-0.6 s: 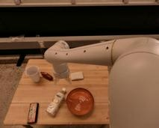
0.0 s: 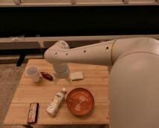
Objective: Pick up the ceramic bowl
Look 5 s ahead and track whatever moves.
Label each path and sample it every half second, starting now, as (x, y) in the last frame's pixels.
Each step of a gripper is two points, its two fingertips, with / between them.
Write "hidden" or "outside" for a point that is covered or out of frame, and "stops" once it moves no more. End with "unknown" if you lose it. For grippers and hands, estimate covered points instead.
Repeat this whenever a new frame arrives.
robot's right gripper: (56, 83)/(71, 82) (56, 83)/(71, 82) (56, 84)/(71, 82) (57, 85)/(72, 84) (59, 87)/(74, 87) (63, 89)/(78, 90) (69, 92)/(84, 94) (73, 94)/(87, 97) (75, 95)/(89, 99) (75, 95)/(89, 99) (74, 96)/(91, 100)

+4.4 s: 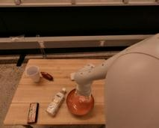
orange ceramic bowl: (80, 102) (80, 101) (79, 101) (79, 101) (78, 101) (78, 101) (77, 101) (77, 101) (76, 101) stops
robot's right gripper: (75, 95)/(89, 99) (74, 95)/(91, 100) (73, 95)/(93, 101) (73, 96)/(93, 102) (74, 96)/(93, 102) (77, 97)/(91, 102) (78, 97)/(91, 102) (81, 96)/(92, 99) (81, 95)/(92, 98) (80, 96)/(92, 100) (80, 93)/(95, 98)

